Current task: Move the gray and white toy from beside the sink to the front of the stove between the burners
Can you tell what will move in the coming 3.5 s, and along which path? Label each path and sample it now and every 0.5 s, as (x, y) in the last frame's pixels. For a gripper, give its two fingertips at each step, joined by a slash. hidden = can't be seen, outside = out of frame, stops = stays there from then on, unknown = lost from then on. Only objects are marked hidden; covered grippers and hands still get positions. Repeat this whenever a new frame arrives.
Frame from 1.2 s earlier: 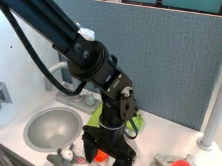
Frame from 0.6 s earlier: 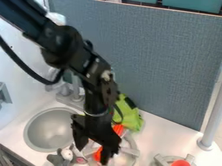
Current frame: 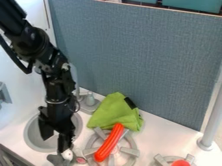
gray and white plush mouse: (65, 159) (65, 159) (64, 159) (64, 156) (78, 157) (106, 165) hidden hidden
black robot gripper: (44, 140)/(61, 152) (47, 145)/(61, 158) (54, 153)/(68, 165) (59, 152)/(72, 163) (60, 148)/(73, 160) outside outside outside

